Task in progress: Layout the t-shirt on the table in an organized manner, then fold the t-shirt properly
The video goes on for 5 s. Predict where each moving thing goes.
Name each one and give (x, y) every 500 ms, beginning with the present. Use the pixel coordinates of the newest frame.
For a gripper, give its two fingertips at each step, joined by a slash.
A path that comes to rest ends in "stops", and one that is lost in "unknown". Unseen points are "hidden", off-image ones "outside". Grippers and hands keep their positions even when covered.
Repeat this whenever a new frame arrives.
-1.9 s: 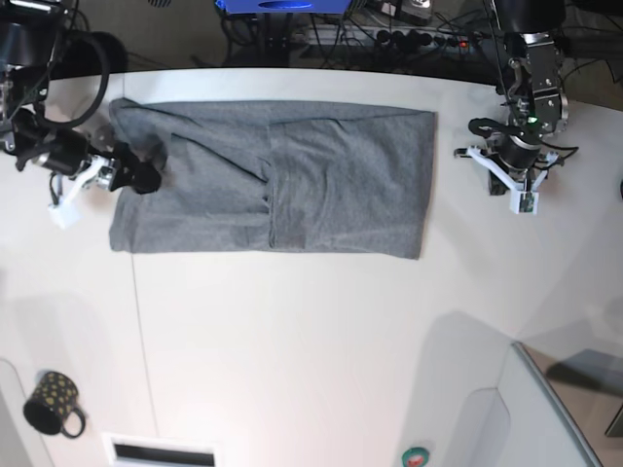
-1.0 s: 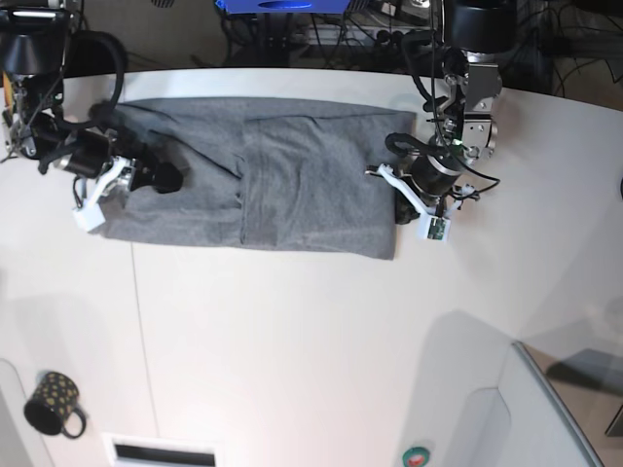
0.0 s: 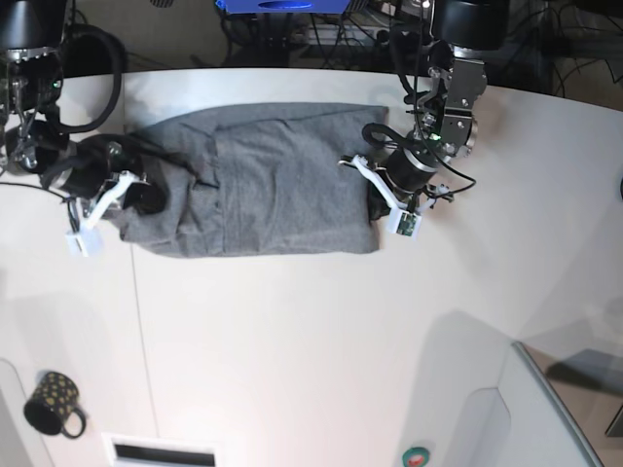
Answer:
robot's left gripper: (363, 207)/(363, 207) (329, 205)/(329, 205) (328, 204)/(327, 203) (329, 203)/(329, 203) (331, 204)/(331, 204) (402, 200)/(402, 200) (525, 164)/(525, 164) (541, 158)/(541, 158) (523, 158)/(523, 158) (528, 157)/(528, 157) (528, 155)/(528, 155)
robot's right gripper: (160, 217)/(158, 217) (215, 214)/(213, 213) (242, 212)/(239, 212) (272, 204)/(236, 205) (321, 180)/(284, 188) (376, 163)/(339, 180) (326, 165)/(286, 185) (274, 234)/(272, 235) (337, 202)/(335, 204) (344, 152)/(309, 168) (341, 133)/(309, 150)

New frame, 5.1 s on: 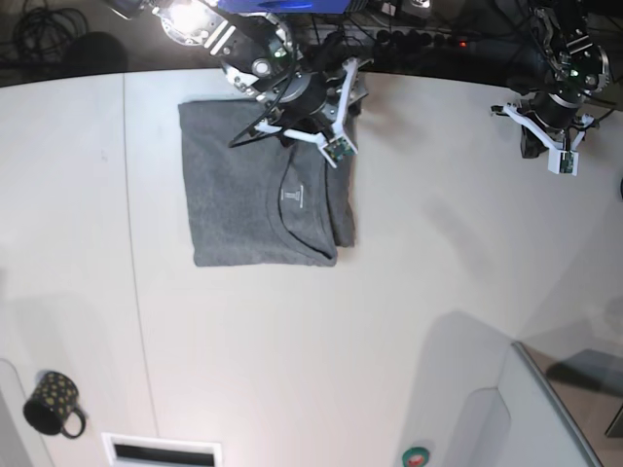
robot's left gripper: (527, 155)/(527, 155) (525, 152)/(525, 152) (526, 155)/(526, 155) (514, 159)/(514, 159) (518, 161)/(518, 161) (522, 159)/(522, 159) (507, 162)/(507, 162) (460, 211)/(440, 210) (369, 182)/(326, 171) (341, 199)/(302, 194) (325, 201)/(322, 201)
robot's right gripper: (358, 121)/(326, 140) (376, 118)/(348, 140) (402, 111)/(374, 136) (278, 180)/(275, 181) (307, 125)/(307, 126) (341, 126)/(340, 126) (348, 143)/(347, 144) (235, 204)/(234, 205) (233, 201)/(232, 201) (228, 201)/(227, 201) (220, 200)/(219, 201)

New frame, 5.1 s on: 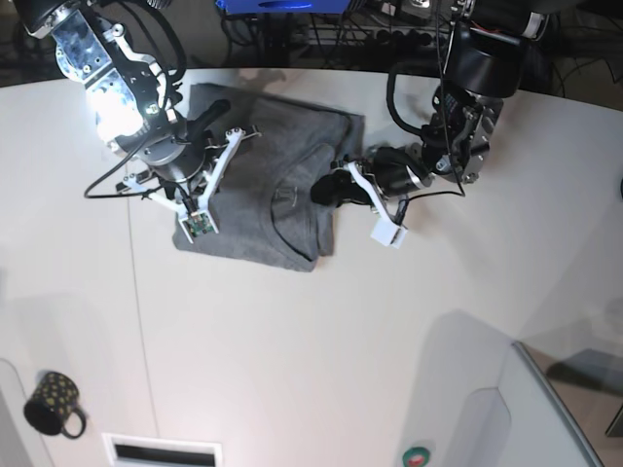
grey t-shirt: (266, 176) (315, 165) (306, 189) (301, 187) (297, 185) stops
robot's left gripper: (325, 196)/(322, 195) (354, 220)/(351, 217) (290, 245)/(288, 240) (279, 242)/(278, 238) (287, 241)/(286, 236) (288, 256)/(285, 240) (296, 313)/(292, 286) (359, 223)/(359, 222) (361, 146)/(360, 146) (368, 176)/(368, 176) (433, 119)/(432, 119)
robot's right gripper: (215, 198)/(215, 198) (180, 216)/(179, 216) (128, 219)/(127, 219) (124, 218)/(124, 218) (124, 220)/(124, 220) (125, 219)/(125, 219) (126, 218)/(126, 218) (229, 165)/(229, 166) (258, 142)/(257, 142) (256, 145)/(255, 145) (174, 107)/(174, 107)

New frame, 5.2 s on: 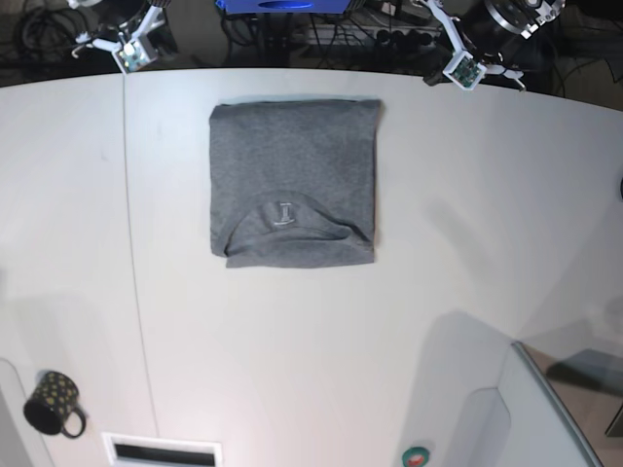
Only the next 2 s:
robot's left gripper: (430, 79)/(429, 78) (423, 3)/(422, 3) outside (414, 21)/(414, 21) (413, 18)/(413, 18)
robot's right gripper: (173, 57)/(173, 57) outside outside outside outside

